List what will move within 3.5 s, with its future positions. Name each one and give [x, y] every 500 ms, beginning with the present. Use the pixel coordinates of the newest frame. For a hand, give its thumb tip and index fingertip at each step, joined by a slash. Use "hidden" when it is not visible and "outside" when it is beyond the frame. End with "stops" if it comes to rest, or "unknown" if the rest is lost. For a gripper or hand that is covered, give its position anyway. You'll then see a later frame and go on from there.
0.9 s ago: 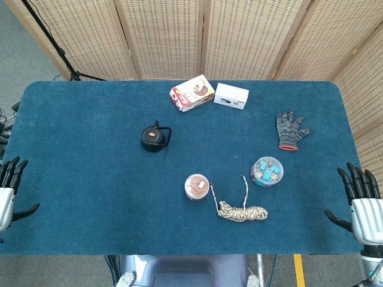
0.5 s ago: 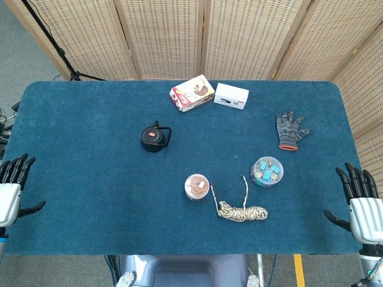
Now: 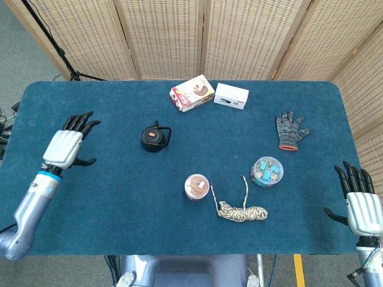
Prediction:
black teapot lid with brown knob: [152, 135] [152, 135] [152, 135] [152, 135] [152, 135] [145, 137] [133, 145] [122, 155]
left robot hand: [96, 160]/[100, 122] [137, 134]/[142, 120] [145, 137]/[150, 126] [149, 136]/[153, 129] [150, 136]/[154, 132] [142, 138]/[146, 133] [131, 146]/[135, 141] [120, 156]/[124, 151]
right robot hand: [324, 208]/[335, 166] [335, 206]/[348, 163] [336, 206]/[351, 163] [338, 205]/[353, 163] [337, 206]/[353, 164] [336, 206]/[351, 164] stops

